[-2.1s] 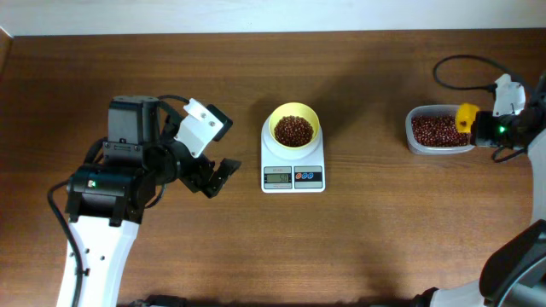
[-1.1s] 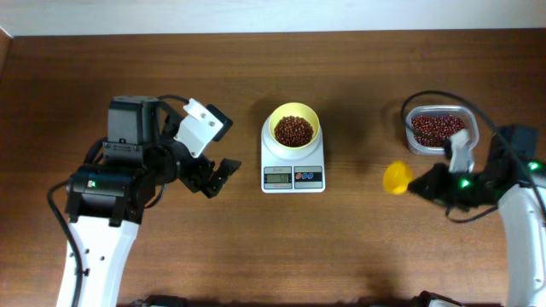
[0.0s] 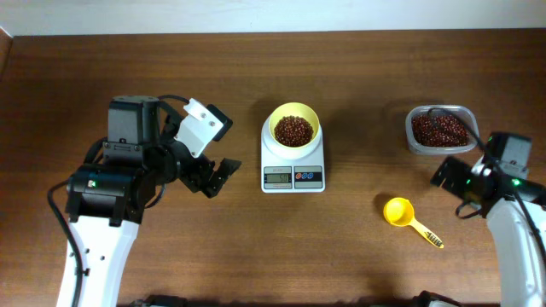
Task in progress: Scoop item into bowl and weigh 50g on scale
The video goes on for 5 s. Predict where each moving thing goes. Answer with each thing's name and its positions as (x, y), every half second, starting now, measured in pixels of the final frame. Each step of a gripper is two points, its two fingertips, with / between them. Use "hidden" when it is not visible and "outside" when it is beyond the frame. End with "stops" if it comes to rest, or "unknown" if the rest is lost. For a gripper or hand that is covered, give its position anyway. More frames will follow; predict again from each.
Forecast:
robot's left gripper: (204, 131)/(239, 164) (204, 131)/(239, 164) (204, 131)/(239, 164) (204, 131)/(239, 164) (204, 131)/(239, 164) (204, 131)/(239, 164) (204, 131)/(239, 164) (204, 131)/(239, 164) (204, 131)/(239, 164) (204, 131)/(239, 164) (176, 109)/(223, 119)
robot's right gripper: (440, 178)/(479, 202) (420, 130)/(462, 123) (406, 152)/(450, 128) (392, 207)/(438, 181) (371, 198)/(413, 178) (367, 197)/(409, 176) (372, 195)/(415, 179) (378, 191)/(423, 180) stops

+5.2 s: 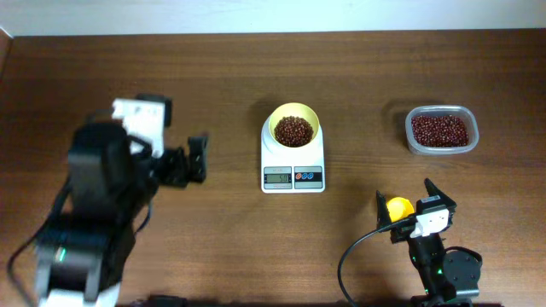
robot's left gripper: (154, 127)/(207, 133) (110, 206)/(171, 207) (111, 246)/(169, 246) (126, 214)/(179, 213) (147, 189)/(195, 188) (156, 187)/(201, 186) (160, 186)/(204, 186) (159, 184)/(203, 184) (152, 186)/(199, 188) stops

